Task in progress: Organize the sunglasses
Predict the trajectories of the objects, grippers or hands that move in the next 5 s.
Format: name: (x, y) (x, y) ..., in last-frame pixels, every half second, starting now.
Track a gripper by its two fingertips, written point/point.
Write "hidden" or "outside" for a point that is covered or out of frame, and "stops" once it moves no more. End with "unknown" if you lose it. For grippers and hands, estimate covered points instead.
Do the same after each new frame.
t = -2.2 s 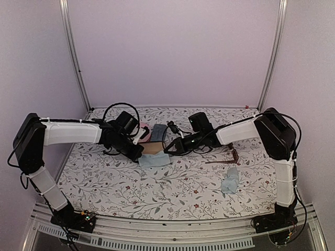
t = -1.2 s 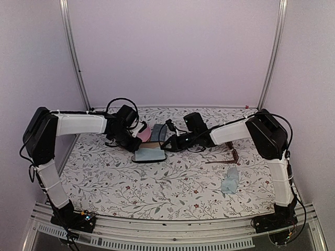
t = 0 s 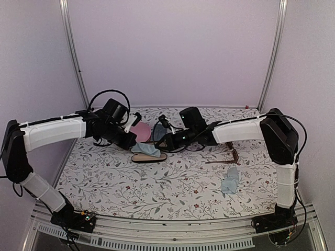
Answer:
light blue cleaning cloth: (146, 150) (147, 162) (149, 163) (149, 157) stops
robot's left gripper: (135, 144)/(135, 144) (133, 157)/(133, 157) (134, 159)/(134, 159) (135, 153)/(135, 153) (135, 149)/(135, 149) (136, 151)/(136, 151) (137, 153)/(137, 153) stops
robot's right gripper: (156, 147)/(156, 147) (159, 158)/(159, 158) (160, 158)/(161, 157) (162, 151)/(162, 151) (161, 149)/(161, 149) (161, 152)/(162, 152) stops

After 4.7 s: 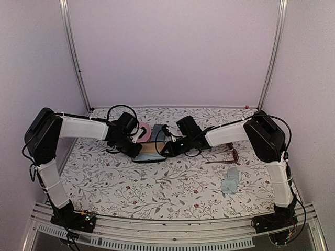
brown sunglasses: (225, 151) (225, 151) (225, 151) (225, 151) (225, 151) (225, 151) (225, 151) (224, 150) (222, 147) (208, 145) (184, 151)
robot's left gripper: (137, 154)/(137, 154) (137, 154)/(137, 154) (136, 153)/(138, 155) (132, 151)/(137, 153) (126, 145)/(135, 149) (129, 141)/(141, 147) (131, 142)/(143, 148) (132, 143)/(143, 149) (131, 143)/(143, 149) (129, 134)/(145, 141) (144, 130)/(156, 137)
robot's right gripper: (162, 153)/(162, 153) (162, 153)/(163, 153) (161, 154)/(164, 153) (161, 151)/(165, 150) (173, 137)/(181, 135) (230, 140)/(241, 141) (235, 151)/(241, 152) (235, 156)/(238, 157) (236, 156)/(237, 156) (217, 149)/(218, 149) (197, 156)/(198, 155)

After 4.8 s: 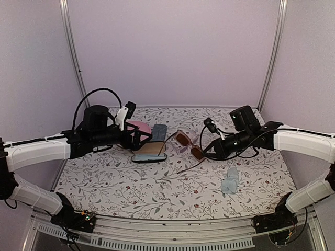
brown sunglasses: (186, 150) (179, 153) (175, 157) (173, 158) (175, 166) (176, 177) (177, 184) stops
robot's left gripper: (138, 129)/(151, 137) (153, 133)/(163, 141) (164, 141)/(174, 149) (168, 143)/(179, 152) (157, 146)/(163, 161) (157, 157)/(159, 181) (164, 168)/(159, 195) (168, 171)/(164, 192) (168, 176)/(165, 189) (167, 177)/(164, 189) (165, 179)/(163, 190)
robot's right gripper: (202, 154)/(203, 154) (194, 158)/(194, 157) (189, 159)/(189, 159) (186, 161)/(186, 161) (189, 167)/(189, 166) (191, 180)/(191, 180) (192, 185)/(192, 184) stops

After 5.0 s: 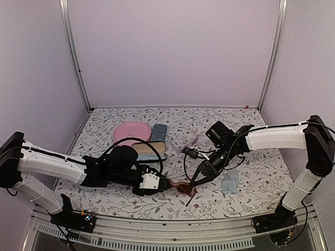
brown sunglasses: (176, 186) (174, 181) (174, 180) (175, 180) (175, 179) (172, 177) (169, 174) (168, 176) stops
robot's left gripper: (165, 179)/(163, 191) (161, 175)/(161, 188) (162, 174)/(162, 186) (164, 174)/(164, 187) (164, 174)/(164, 186) (161, 174)/(161, 186) (158, 174)/(158, 185) (159, 176)/(159, 186) (159, 176)/(159, 188) (153, 169)/(155, 192) (151, 154)/(157, 172)
robot's right gripper: (191, 185)/(192, 183) (198, 177)/(199, 173) (195, 177)/(195, 174) (191, 179)/(192, 177) (190, 175)/(192, 172) (187, 181)/(193, 164) (177, 187)/(182, 165) (178, 186)/(181, 171) (178, 186)/(181, 174) stops

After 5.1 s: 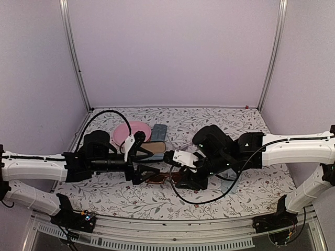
brown sunglasses: (165, 178) (164, 177) (162, 170) (160, 162) (162, 171) (163, 175) stops
robot's left gripper: (152, 155)/(159, 171) (149, 149)/(157, 164) (127, 134)/(139, 142) (143, 153)/(150, 173) (160, 159)/(161, 184) (168, 169)/(167, 184) (166, 169)/(166, 186) (164, 171)/(164, 184) (164, 173)/(164, 183) (164, 174)/(164, 182) (162, 175)/(162, 182)
robot's right gripper: (176, 187)/(179, 175) (175, 184)/(178, 173) (171, 178)/(174, 168) (171, 170)/(173, 165) (176, 182)/(178, 180) (177, 183)/(178, 181) (176, 184)/(178, 183) stops

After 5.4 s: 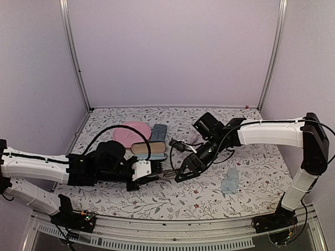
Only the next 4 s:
brown sunglasses: (160, 175) (160, 172) (159, 172) (159, 173) (159, 174) (153, 166) (148, 155) (148, 153) (147, 150)
robot's left gripper: (157, 173)/(158, 179) (154, 170)/(155, 176) (154, 169)/(154, 175) (154, 169)/(154, 175) (153, 162)/(154, 176) (134, 140)/(144, 157) (124, 137)/(138, 148) stops
robot's right gripper: (176, 181)/(181, 176) (181, 171)/(181, 161) (175, 172)/(175, 164) (175, 171)/(174, 168) (175, 172)/(175, 169) (170, 163)/(171, 162) (160, 155)/(161, 155) (160, 154)/(161, 155) (159, 152)/(161, 153)

